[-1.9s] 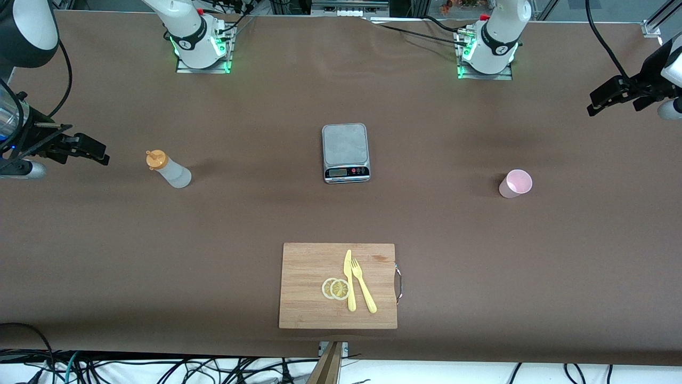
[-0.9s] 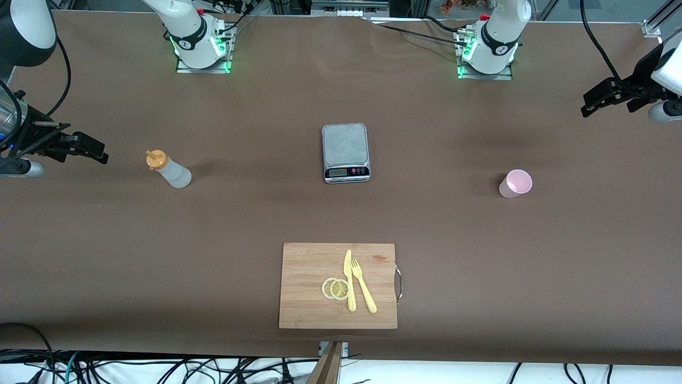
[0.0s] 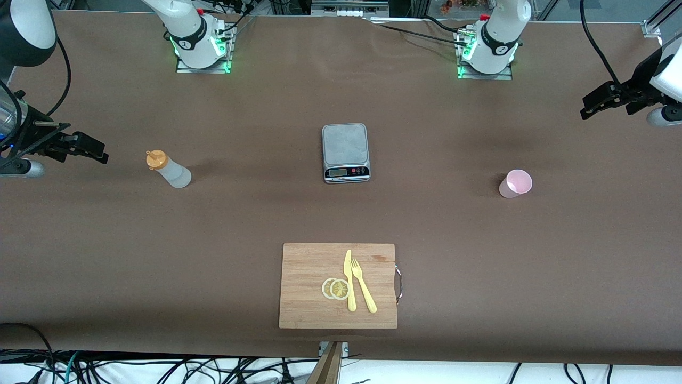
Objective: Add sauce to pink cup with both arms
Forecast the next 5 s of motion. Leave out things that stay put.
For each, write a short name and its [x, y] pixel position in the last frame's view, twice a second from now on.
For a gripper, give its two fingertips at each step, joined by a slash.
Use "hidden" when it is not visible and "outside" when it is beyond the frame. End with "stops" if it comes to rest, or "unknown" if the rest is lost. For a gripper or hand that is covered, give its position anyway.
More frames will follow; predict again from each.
robot's left gripper: [584, 115]/[626, 110] [586, 115]/[628, 110] [586, 115]/[627, 110] [585, 117]/[626, 112] [582, 129]/[622, 124] [559, 154]/[595, 150] [514, 165]/[543, 161] [494, 165]/[521, 161] [490, 173]/[516, 170] [504, 176]/[531, 172] [521, 174]/[548, 171]

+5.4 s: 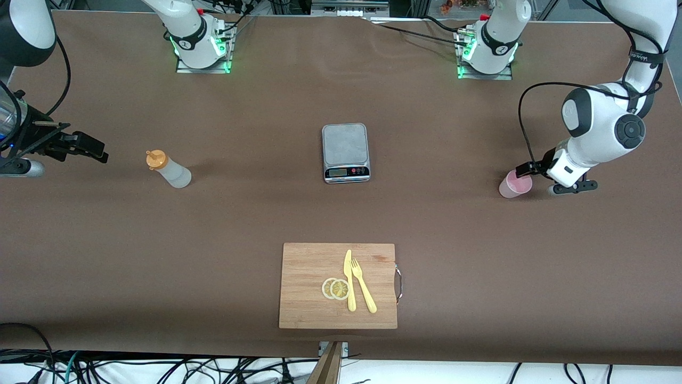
pink cup: [516, 183] [514, 179] [515, 178] [461, 173] [407, 169] [356, 145] [338, 131] [338, 133] [343, 138] stops
robot's left gripper: [518, 175]/[544, 172] [519, 178]/[532, 177] [525, 178]/[526, 178] [494, 175]/[496, 175] [417, 168]/[418, 168] [359, 140]/[361, 140] [346, 129]/[348, 129] [348, 131]/[350, 131] [350, 135]/[351, 135] [354, 142]/[357, 142] [343, 143]/[364, 143]
robot's right gripper: [66, 158]/[104, 159] [66, 158]/[104, 159] [65, 158]/[104, 159] [65, 157]/[104, 159] [65, 157]/[103, 159] [68, 153]/[106, 155] [68, 145]/[107, 146] [72, 145]/[111, 145] stops

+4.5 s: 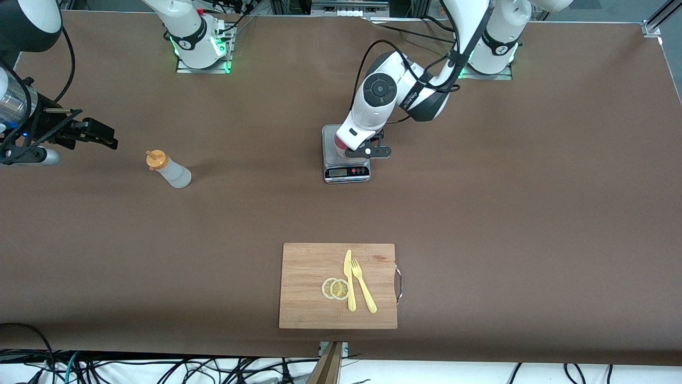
robot's left gripper: [354, 142]/[357, 142] [343, 143]/[364, 143] [345, 146]/[374, 145] [395, 162]/[424, 155] [470, 155]/[498, 143] [548, 128]/[586, 115] [549, 129]/[587, 117] [584, 130]/[624, 121] [599, 126]/[641, 119] [598, 120]/[639, 113] [598, 120]/[640, 113]
robot's right gripper: [75, 146]/[114, 146] [75, 146]/[114, 146] [79, 140]/[118, 140] [81, 139]/[119, 137] [74, 139]/[111, 130] [66, 144]/[98, 125] [72, 152]/[96, 126] [92, 160]/[103, 128] [121, 172]/[123, 141] [149, 176]/[150, 147] [160, 180]/[161, 153]

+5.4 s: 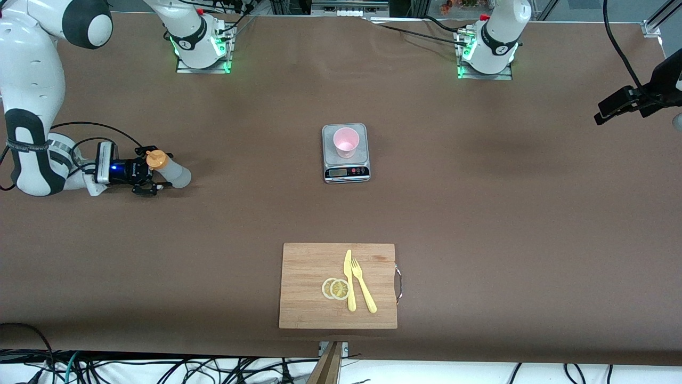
sauce bottle with orange cap: [170, 170] [171, 170] [173, 177] [175, 183] [180, 188] [205, 185] [230, 183] [254, 166] [275, 154] [295, 142] [294, 133]
robot's right gripper: [172, 182]/[172, 156] [179, 182]/[180, 159] [180, 178]/[180, 166] [182, 182]/[181, 173] [196, 191]/[194, 182] [211, 197]/[210, 187] [242, 192]/[241, 182] [265, 173]/[264, 162] [281, 163]/[280, 152] [296, 153]/[296, 143] [294, 142]/[294, 132]

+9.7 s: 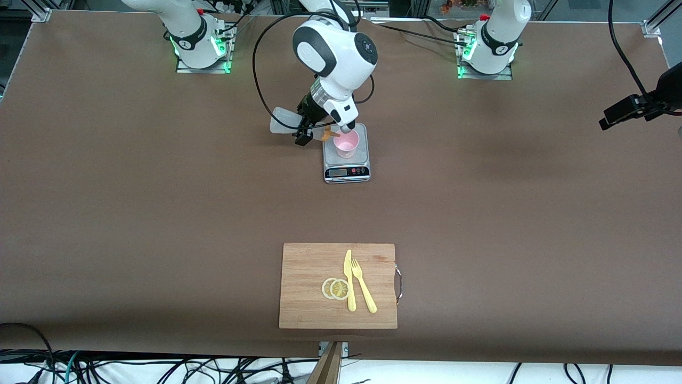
sauce bottle with orange cap: [304, 126] [305, 128] [313, 131] [306, 141] [289, 152] [265, 164] [245, 170] [231, 171] [224, 172] [217, 172] [205, 177]
robot's right gripper: [293, 139]/[294, 131] [295, 139]/[296, 130] [306, 142]/[308, 133] [304, 152]/[307, 143] [291, 163]/[293, 153] [271, 175]/[273, 164] [256, 179]/[257, 169] [247, 178]/[246, 168] [243, 176]/[242, 167] [238, 172]/[237, 163] [220, 181]/[220, 173]

